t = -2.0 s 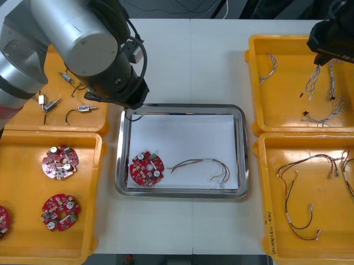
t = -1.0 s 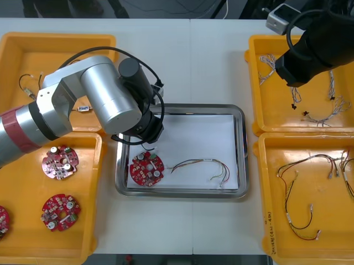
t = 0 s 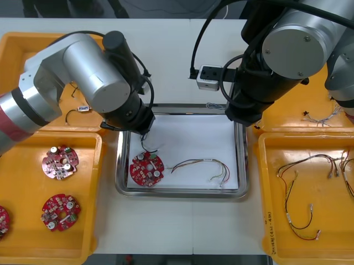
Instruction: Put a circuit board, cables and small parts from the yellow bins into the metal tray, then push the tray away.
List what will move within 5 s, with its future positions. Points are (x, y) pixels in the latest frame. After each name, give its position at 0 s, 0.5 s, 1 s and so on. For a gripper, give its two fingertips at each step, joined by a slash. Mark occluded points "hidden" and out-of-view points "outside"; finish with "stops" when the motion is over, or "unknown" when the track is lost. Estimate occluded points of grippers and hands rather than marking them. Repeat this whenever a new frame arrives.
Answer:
small metal solenoid with black wire: (81, 112) (81, 112) (81, 112) (81, 112) (81, 112) (81, 112) (82, 112) (81, 112) (75, 111) (61, 108) (51, 105)
grey twisted cable bundle: (233, 112) (220, 114) (202, 129) (202, 134) (203, 139) stops
left gripper: (136, 124)/(147, 129) (113, 97)/(125, 102) (87, 86)/(98, 90) (83, 88)/(91, 95) (78, 89)/(84, 99) (81, 95)/(86, 106) (83, 101)/(88, 112) (84, 106)/(89, 115) (78, 105)/(82, 111) (63, 100)/(68, 105) (55, 96)/(59, 100)
right gripper: (238, 115)/(240, 111) (224, 117)/(225, 113) (205, 132)/(205, 129) (204, 137)/(204, 133) (203, 142)/(204, 138) (209, 133)/(210, 127) (214, 125)/(216, 116) (220, 105)/(220, 95) (238, 81)/(236, 71) (276, 82)/(273, 73) (311, 101)/(309, 91)

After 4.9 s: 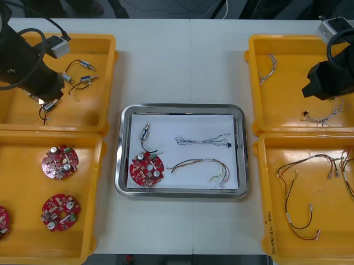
small metal solenoid with black wire: (49, 104) (58, 108) (103, 104) (139, 116) (148, 127) (154, 134) stops
left gripper: (53, 96)/(58, 100) (60, 97)/(66, 101) (103, 93)/(110, 96) (141, 106)/(147, 110) (149, 119)/(155, 122) (153, 128)/(159, 131) (149, 129)/(160, 135) (150, 128)/(161, 134) (139, 104)/(150, 109) (101, 88)/(112, 94) (67, 85)/(76, 92)
right gripper: (306, 97)/(304, 88) (331, 114)/(329, 105) (338, 127)/(337, 117) (339, 128)/(337, 119) (339, 129)/(337, 120) (339, 130)/(337, 120) (339, 130)/(337, 120) (339, 130)/(337, 120) (338, 131)/(336, 121) (318, 124)/(316, 115) (281, 122)/(278, 113)

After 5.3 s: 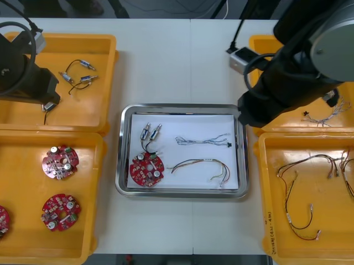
small metal solenoid with black wire: (146, 137) (146, 137) (146, 137) (146, 137) (146, 137) (146, 137) (146, 137) (146, 137) (144, 136) (142, 135) (142, 127)
small metal solenoid with black wire: (153, 136) (153, 136) (153, 136) (153, 136) (153, 136) (153, 136) (153, 136) (153, 136) (151, 136) (150, 135) (150, 127)
grey twisted cable bundle: (203, 140) hidden hidden hidden (203, 140) (203, 140) (203, 140) (203, 140) (201, 139) (199, 137) (199, 127)
metal tray: (181, 150) (181, 150) (181, 150) (181, 150) (181, 150) (181, 150) (181, 150) (181, 150) (180, 149) (179, 148) (180, 137)
round red circuit board: (147, 169) (147, 169) (147, 169) (147, 169) (147, 169) (147, 169) (147, 169) (146, 169) (145, 168) (144, 168) (145, 159)
multicoloured wire harness: (202, 169) (202, 169) (202, 169) hidden hidden hidden hidden (202, 169) (201, 167) (200, 165) (200, 155)
left gripper: (49, 95)/(57, 103) (32, 112)/(40, 121) (18, 128)/(26, 137) (12, 132)/(20, 141) stops
right gripper: (243, 125)/(240, 116) (215, 153)/(215, 143) (191, 178)/(193, 168) (187, 192)/(188, 183) (185, 198)/(185, 188) (182, 199)/(183, 189) (180, 198)/(181, 189) (178, 197)/(178, 190) (177, 196)/(178, 190) (177, 194)/(177, 189) (179, 183)/(179, 179)

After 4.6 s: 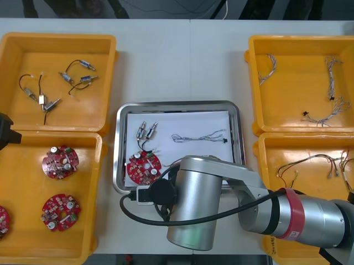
small metal solenoid with black wire: (142, 135) (142, 125) (144, 114) (148, 98) (149, 86) (150, 75) (151, 61) (152, 54) (153, 51) hidden hidden
small metal solenoid with black wire: (149, 135) (150, 125) (151, 114) (156, 98) (157, 86) (157, 75) (158, 61) (158, 54) (159, 51) hidden hidden
grey twisted cable bundle: (199, 137) (199, 125) (199, 112) (203, 98) (203, 86) (203, 75) (202, 64) (202, 57) stops
metal tray: (179, 147) (180, 135) (182, 122) (186, 106) (185, 94) (185, 82) (183, 69) (182, 62) stops
round red circuit board: (144, 168) (145, 156) (148, 144) (152, 127) (152, 114) (153, 101) (151, 86) (151, 78) (152, 75) stops
multicoloured wire harness: (200, 165) (200, 152) (202, 138) (205, 122) (204, 110) (203, 98) (201, 86) (201, 79) stops
right gripper: (176, 194)/(176, 189) (180, 180)/(180, 176) (182, 166)/(182, 161) (179, 149)/(179, 144) (179, 135)/(179, 131) (179, 121)/(179, 117) (178, 107)/(178, 103) (179, 100)/(179, 94) (180, 99)/(181, 92) (180, 105)/(181, 97) (185, 111)/(187, 101)

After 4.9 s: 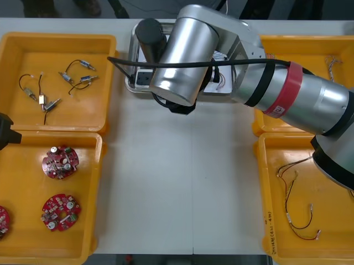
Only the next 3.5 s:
right gripper: (179, 110)/(181, 100) (211, 114)/(210, 105) (242, 118)/(240, 109) (293, 118)/(292, 109) (328, 143)/(327, 134) (342, 151)/(341, 143) stops

